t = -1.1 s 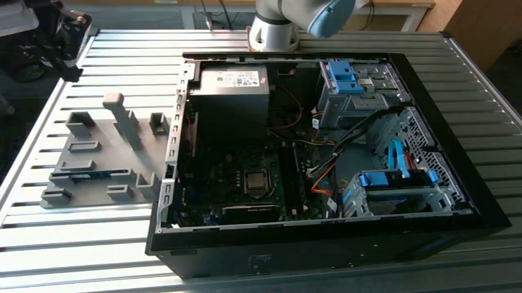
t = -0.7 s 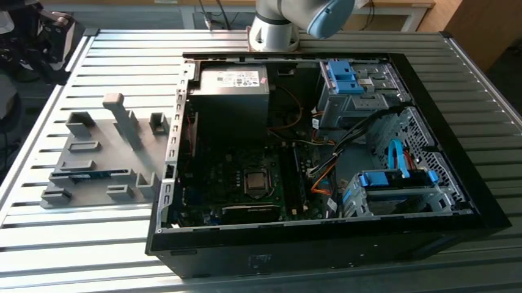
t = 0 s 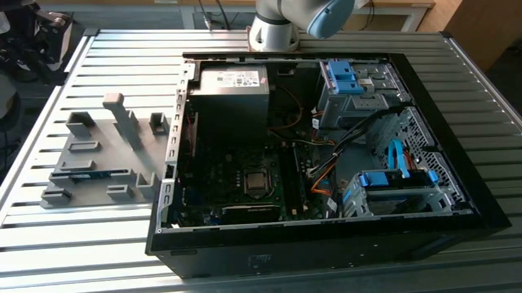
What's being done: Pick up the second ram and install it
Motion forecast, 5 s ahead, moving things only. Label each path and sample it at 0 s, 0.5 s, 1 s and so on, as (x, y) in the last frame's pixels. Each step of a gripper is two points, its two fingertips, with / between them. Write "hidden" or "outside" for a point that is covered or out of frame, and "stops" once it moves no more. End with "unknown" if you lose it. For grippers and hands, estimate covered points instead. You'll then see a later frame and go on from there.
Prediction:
gripper: (63, 82)/(53, 82) (60, 83)/(50, 82) (58, 83)/(48, 83) (57, 83)/(47, 83) (55, 84)/(45, 83) (54, 84)/(44, 84) (52, 84)/(42, 84) (48, 84)/(46, 84) stops

